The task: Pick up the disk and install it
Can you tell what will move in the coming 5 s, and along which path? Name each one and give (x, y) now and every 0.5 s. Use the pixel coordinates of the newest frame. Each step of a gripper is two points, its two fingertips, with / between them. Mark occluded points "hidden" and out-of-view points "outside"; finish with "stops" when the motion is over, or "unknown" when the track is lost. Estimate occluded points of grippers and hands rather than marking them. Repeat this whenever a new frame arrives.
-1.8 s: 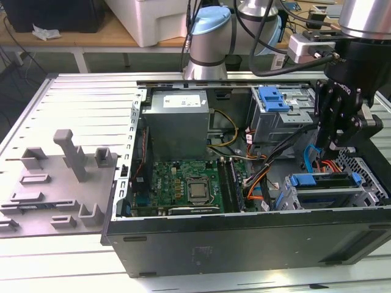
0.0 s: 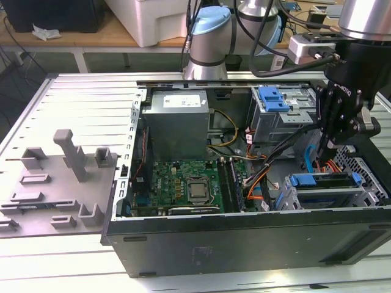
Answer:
gripper: (325, 153)/(327, 155) (325, 153)/(327, 155) (325, 153)/(327, 155) (325, 153)/(327, 155) (327, 153)/(329, 156) (328, 153)/(329, 155) (330, 154)/(332, 157) (333, 157)/(334, 160) stops

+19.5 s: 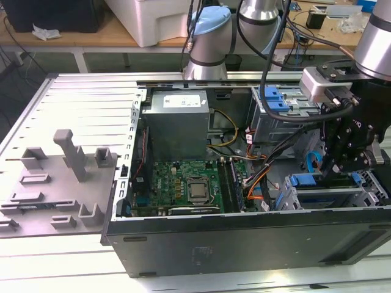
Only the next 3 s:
gripper: (328, 169)/(330, 173) (326, 167)/(332, 176) (328, 165)/(334, 174) (329, 162)/(335, 172) (327, 157)/(333, 166) (324, 152)/(329, 159) (324, 153)/(325, 153)

